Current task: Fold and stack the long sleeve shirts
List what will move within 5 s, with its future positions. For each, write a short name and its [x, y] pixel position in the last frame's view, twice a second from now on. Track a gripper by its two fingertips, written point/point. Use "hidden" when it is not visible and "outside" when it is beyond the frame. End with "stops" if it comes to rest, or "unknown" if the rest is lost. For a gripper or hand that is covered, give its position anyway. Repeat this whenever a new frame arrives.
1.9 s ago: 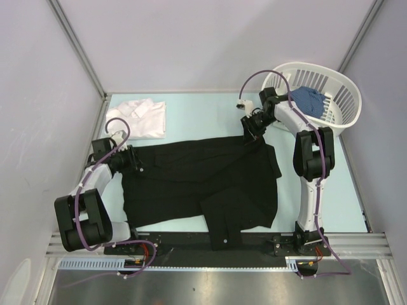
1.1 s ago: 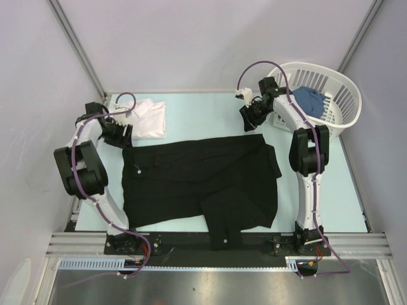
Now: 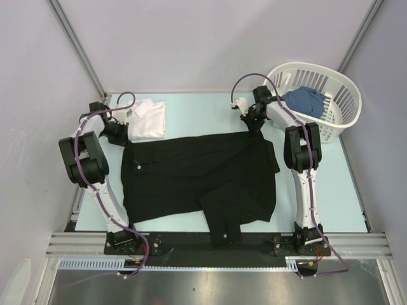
black long sleeve shirt: [202, 177] [202, 175] [202, 175] [202, 175] [202, 175] [202, 175] [202, 175] [201, 175] [201, 175] [200, 174] [199, 169]
robot's left gripper: [129, 146]/[129, 146] [124, 148]/[134, 153] [136, 188]/[143, 198] [133, 200]/[139, 212] [131, 205]/[135, 218] [129, 204]/[133, 218] [129, 202]/[133, 216] [131, 206]/[132, 219] [132, 210]/[130, 221] [132, 216]/[132, 216] [134, 203]/[134, 203]
robot's right gripper: [251, 131]/[251, 131] [248, 142]/[255, 131] [242, 184]/[246, 173] [231, 184]/[235, 178] [233, 181]/[233, 181] [231, 180]/[235, 175] [233, 181]/[233, 181] [235, 176]/[235, 176] [236, 177]/[236, 177] [242, 169]/[242, 169] [246, 150]/[246, 150]

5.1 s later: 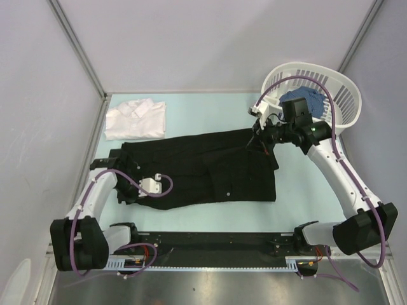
black long sleeve shirt: [198, 168] [202, 161] [202, 159] [202, 159] stops
robot's left gripper: [133, 201]/[133, 201] [133, 185]/[133, 185] [133, 176]/[133, 176] [130, 175]/[132, 180] [126, 147]/[135, 158] [140, 134]/[151, 148] [139, 125]/[155, 137] [137, 112]/[154, 125] [137, 116]/[154, 129] [133, 116]/[151, 127] [144, 140]/[158, 139]
robot's right gripper: [246, 148]/[246, 148] [240, 119]/[240, 119] [235, 114]/[235, 114] [235, 112]/[235, 112] [226, 112]/[226, 112] [223, 126]/[228, 119] [232, 141]/[237, 131] [226, 164]/[226, 152] [224, 159]/[224, 159] [220, 141]/[220, 141] [205, 132]/[205, 132]

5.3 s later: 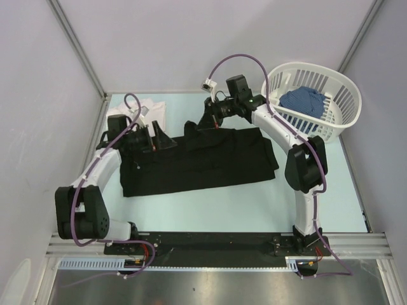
black long sleeve shirt: [200, 161] [199, 161] [199, 161] [198, 162] [198, 163] [199, 163] [199, 163] [199, 163] [199, 163] [196, 165] [182, 161]
robot's left gripper: [165, 146]/[176, 143] [178, 141]/[186, 140] [185, 141]/[185, 141] [178, 150]/[178, 150] [155, 157]/[155, 157] [152, 157]/[152, 157] [145, 162]/[145, 162] [126, 160]/[138, 161] [129, 145]/[138, 150] [129, 160]/[129, 160] [120, 178]/[123, 180]
robot's right gripper: [197, 129]/[197, 129] [191, 128]/[191, 128] [203, 128]/[206, 125] [242, 143]/[244, 143] [246, 144]/[248, 144] [244, 147]/[247, 147] [250, 158]/[252, 158] [246, 155]/[250, 153] [252, 177]/[259, 174] [249, 169]/[254, 166] [233, 135]/[238, 130]

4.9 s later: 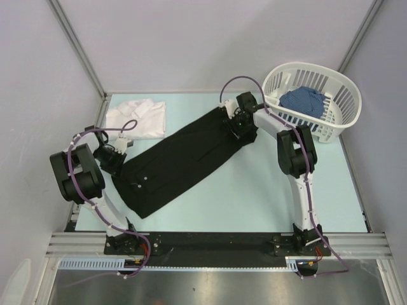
robot's left gripper: [119, 177]/[121, 178] [121, 161]/[129, 164] [122, 157]/[129, 161] [122, 161]/[129, 165] [154, 161]/[159, 168] [190, 182]/[192, 194] [189, 197]/[189, 197] [193, 207]/[193, 208] [173, 162]/[179, 172] [142, 143]/[158, 150] [129, 145]/[148, 150]
robot's right gripper: [233, 138]/[238, 133] [238, 139]/[245, 137] [241, 141]/[250, 142] [239, 119]/[242, 119] [236, 118]/[245, 118] [235, 109]/[245, 110] [237, 111]/[246, 111] [234, 110]/[244, 110] [221, 117]/[231, 117] [199, 182]/[209, 184] [187, 187]/[197, 187]

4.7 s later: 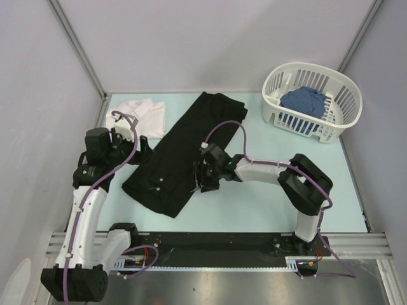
black long sleeve shirt: [184, 154] [184, 154] [199, 155] [213, 156] [216, 156] [216, 156] [216, 156] [216, 161] [214, 160] [214, 144] [214, 140]
robot's left gripper: [136, 146]/[154, 151] [126, 146]/[146, 150] [132, 154]/[151, 161] [153, 162]/[165, 172] [160, 148]/[168, 169] [184, 193]/[179, 213] [194, 198]/[189, 210] [190, 213]/[190, 213] [188, 220]/[188, 220] [193, 152]/[193, 152] [191, 139]/[191, 139]
robot's right gripper: [191, 189]/[201, 190] [190, 188]/[196, 188] [216, 187]/[216, 187] [245, 178]/[250, 178] [243, 163]/[258, 145] [256, 207]/[251, 186] [244, 205]/[240, 198] [243, 207]/[243, 207] [247, 215]/[247, 215] [235, 151]/[235, 151] [231, 140]/[231, 139]

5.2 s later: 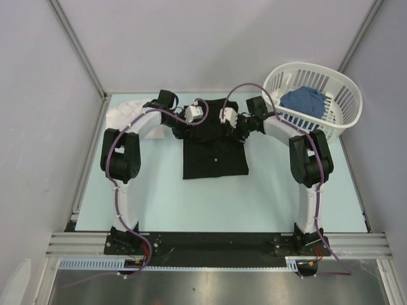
robot's left gripper: [189, 132]/[191, 138] [169, 128]/[178, 134] [179, 152]/[187, 151] [190, 161]/[198, 159] [190, 165]/[199, 162] [204, 138]/[210, 137] [197, 136]/[206, 134] [211, 172]/[219, 167] [205, 169]/[212, 163] [204, 156]/[211, 148] [205, 144]/[213, 138]
robot's right gripper: [232, 140]/[234, 127] [238, 130]/[241, 128] [215, 145]/[217, 145] [215, 144]/[219, 145] [218, 131]/[222, 131] [232, 130]/[237, 130] [231, 142]/[234, 143] [221, 161]/[226, 167] [229, 160]/[233, 167] [224, 154]/[228, 161] [217, 132]/[222, 138]

